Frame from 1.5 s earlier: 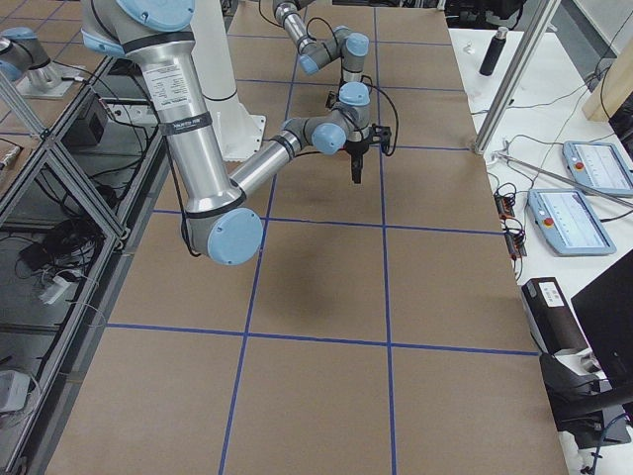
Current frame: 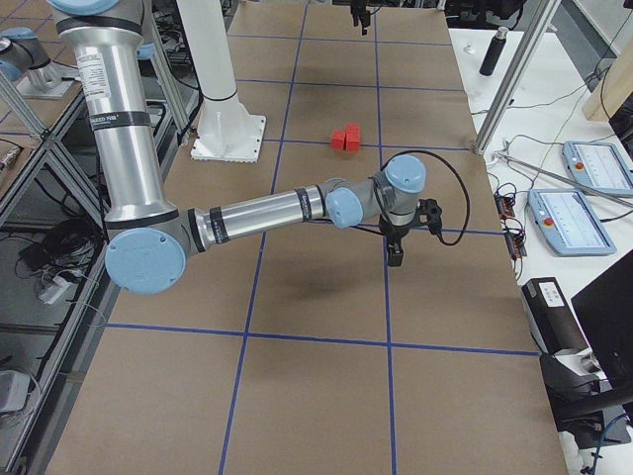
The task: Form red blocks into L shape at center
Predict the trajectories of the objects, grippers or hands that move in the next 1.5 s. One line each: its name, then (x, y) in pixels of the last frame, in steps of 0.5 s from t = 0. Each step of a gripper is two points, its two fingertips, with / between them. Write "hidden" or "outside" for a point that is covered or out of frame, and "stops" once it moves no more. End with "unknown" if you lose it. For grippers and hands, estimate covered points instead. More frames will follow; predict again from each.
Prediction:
robot's left gripper: (354, 27)/(362, 36) (362, 1)/(363, 10) outside/(365, 3) outside/(364, 3)
robot's right gripper: (386, 234)/(391, 262) (394, 253)/(398, 284) (398, 256)/(404, 287) (398, 258)/(404, 290)

